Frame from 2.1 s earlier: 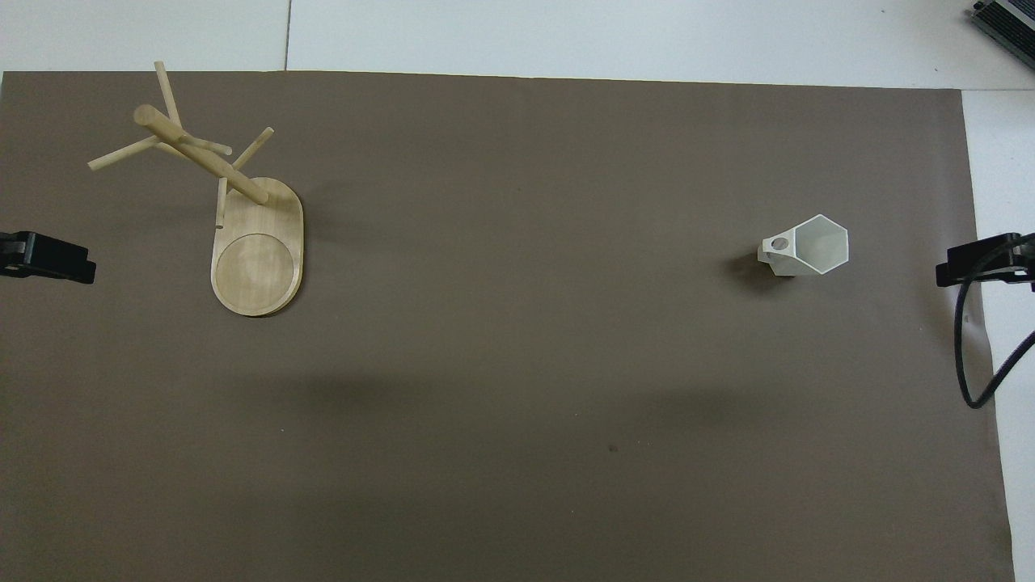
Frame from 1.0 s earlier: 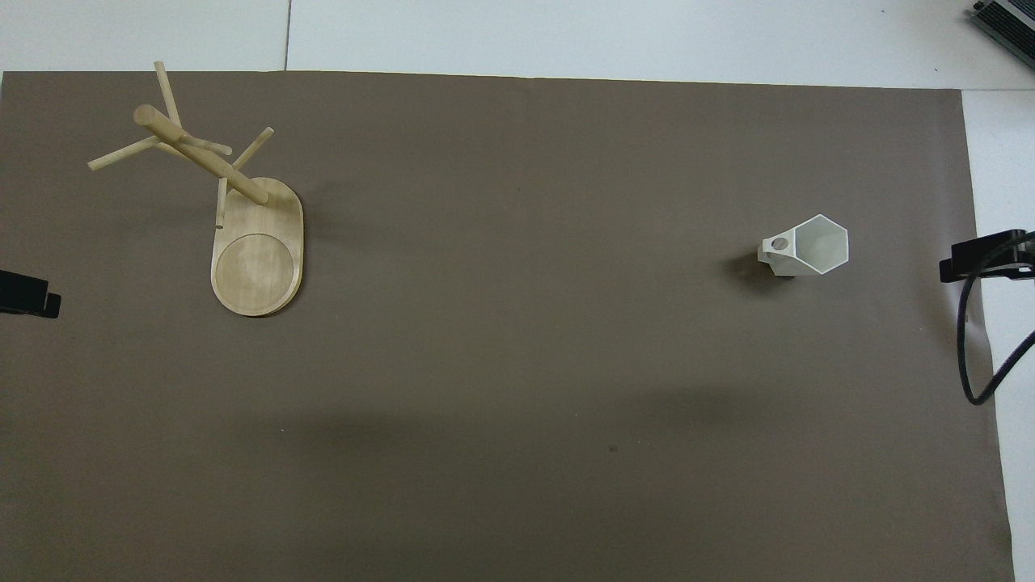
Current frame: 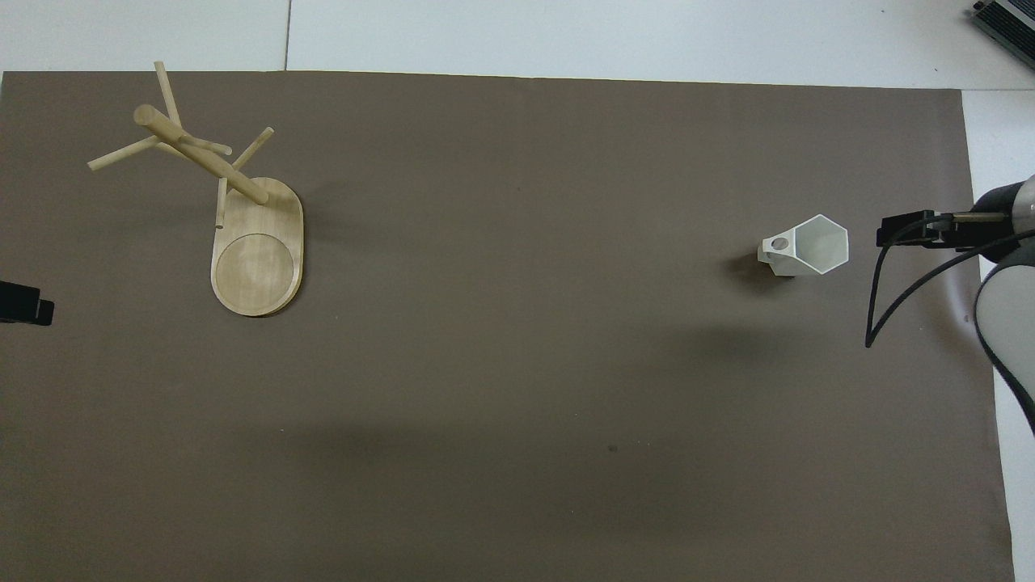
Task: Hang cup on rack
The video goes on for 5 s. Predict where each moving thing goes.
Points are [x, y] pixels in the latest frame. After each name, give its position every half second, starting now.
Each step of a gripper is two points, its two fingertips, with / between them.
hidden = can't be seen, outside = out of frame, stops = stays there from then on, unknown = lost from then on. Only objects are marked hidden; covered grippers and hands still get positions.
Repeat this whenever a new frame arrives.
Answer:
white hexagonal cup: [805, 247] [805, 247] [805, 247] [805, 247] [805, 247] [805, 247] [807, 245] [810, 242] [755, 220] [642, 220] [554, 234]
robot's left gripper: [36, 312]/outside [36, 312]/outside [36, 312]/outside [36, 312]/outside [37, 312]/outside [44, 313]/outside [44, 314]/outside [44, 314]/outside [39, 314]/outside [12, 317]/outside [88, 312]/[1, 291]
robot's right gripper: [945, 244]/[871, 239] [898, 228]/[833, 228] [872, 238]/[811, 238] [862, 245]/[803, 246] [848, 246]/[805, 246] [833, 243]/[825, 243] [833, 240]/[829, 240] [838, 238]/[834, 238] [791, 220]/[787, 219] [678, 219]/[675, 219] [587, 232]/[584, 231]

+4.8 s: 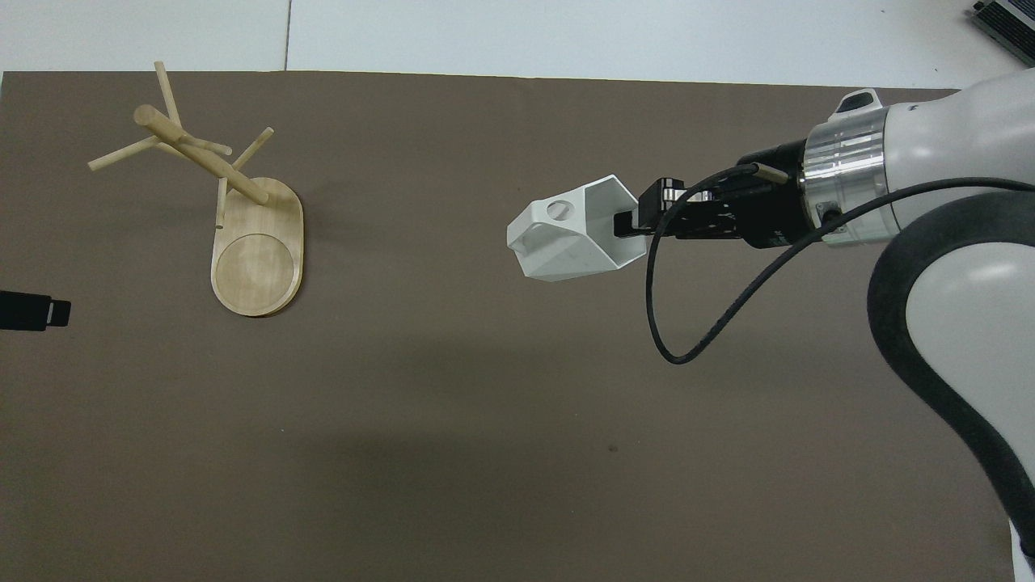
white hexagonal cup: [577, 230] [523, 241] [449, 249] [396, 253] [371, 255] [369, 246] [367, 233] stops
robot's left gripper: [49, 311]/outside [160, 314]/[90, 273] [282, 328]/[231, 269] [314, 363]/[283, 286] [324, 359]/[306, 278] [323, 329]/[307, 246] [324, 325]/[312, 239] [324, 317]/[313, 229] [347, 301]/[332, 214] [366, 308]/[352, 220] [365, 310]/[352, 224]
robot's right gripper: [617, 230]/[614, 229] [539, 257]/[536, 256] [456, 256]/[452, 254] [428, 264]/[424, 262] [429, 263]/[425, 261] [421, 256]/[417, 254] stops

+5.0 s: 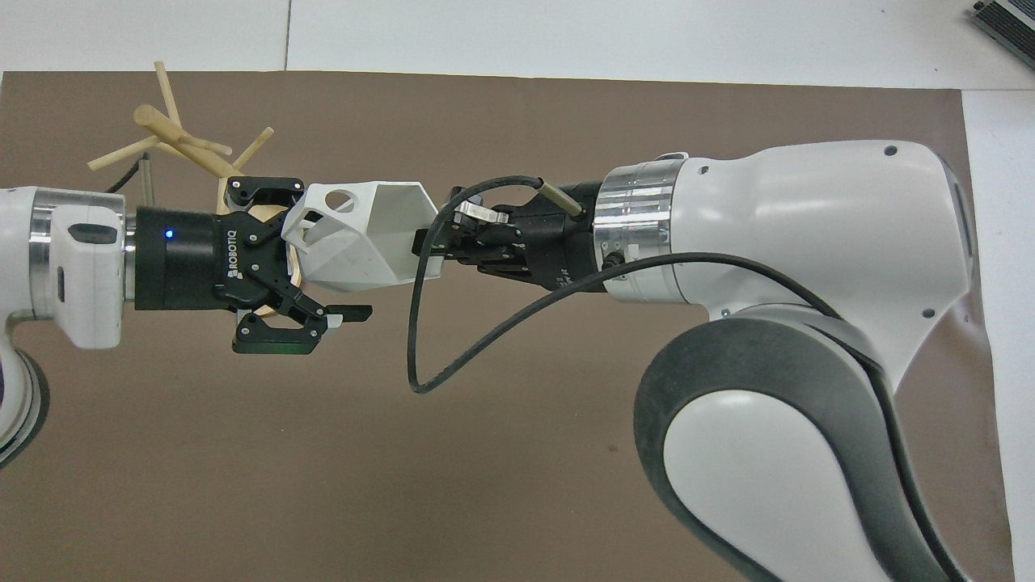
white hexagonal cup: [364, 236] [363, 237] [358, 240] [340, 256] [311, 280] [285, 263] [282, 238] [289, 217] [282, 201] [267, 163] [265, 160]
robot's left gripper: [364, 310]/[352, 224] [366, 298]/[357, 234] [364, 299]/[356, 235] [353, 312]/[347, 248] [309, 343]/[305, 283] [284, 307]/[265, 257] [290, 277]/[258, 236] [293, 257]/[259, 223] [284, 232]/[247, 199] [277, 207]/[237, 177] [280, 207]/[240, 181]
robot's right gripper: [420, 248]/[416, 246] [419, 249]/[415, 247] [418, 251]/[413, 248] [448, 260]/[395, 229] [460, 261]/[393, 222] [502, 228]/[427, 213] [564, 205]/[488, 202] [681, 158]/[613, 144] [798, 127]/[733, 117] [907, 123]/[837, 119] [985, 184]/[906, 185]

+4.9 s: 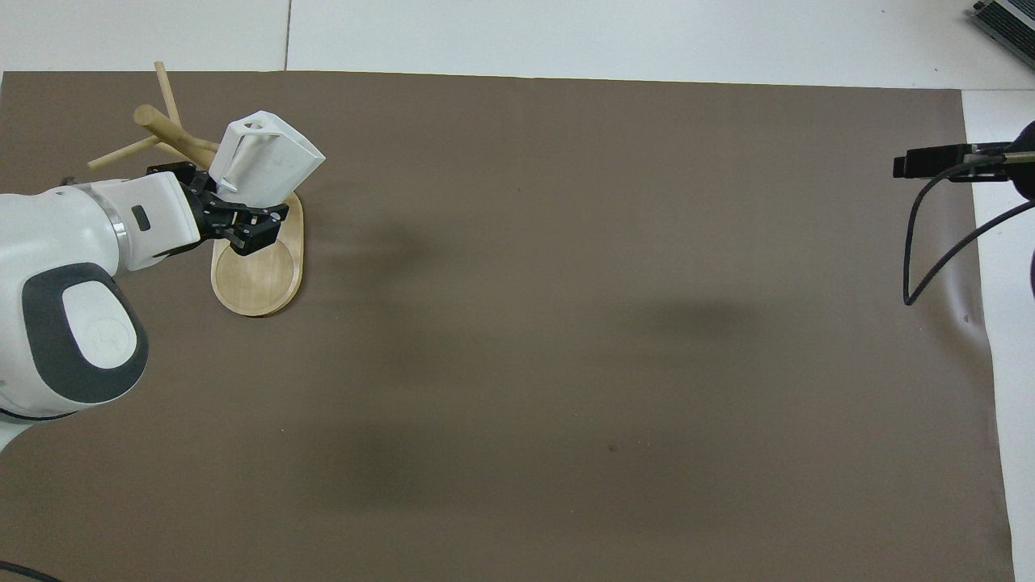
white hexagonal cup: [265, 160] [264, 160] [256, 157] [239, 158] [236, 160] [232, 153] [233, 161] stops
robot's left gripper: [280, 207]/[239, 180] [280, 207]/[239, 183] [278, 204]/[235, 190] [266, 201]/[225, 198] [269, 200]/[229, 203] [275, 208]/[221, 213] [233, 225]/[171, 219] [196, 296]/[123, 282] [212, 316]/[130, 301] [185, 292]/[97, 277] [177, 290]/[87, 275]
robot's right gripper: [974, 176]/[898, 176] [993, 230]/[911, 235] [999, 252]/[915, 256] [999, 260]/[914, 259] [997, 265]/[912, 264] [986, 265]/[904, 263] [987, 266]/[905, 263] [991, 265]/[909, 262] [1005, 258]/[920, 256] stops

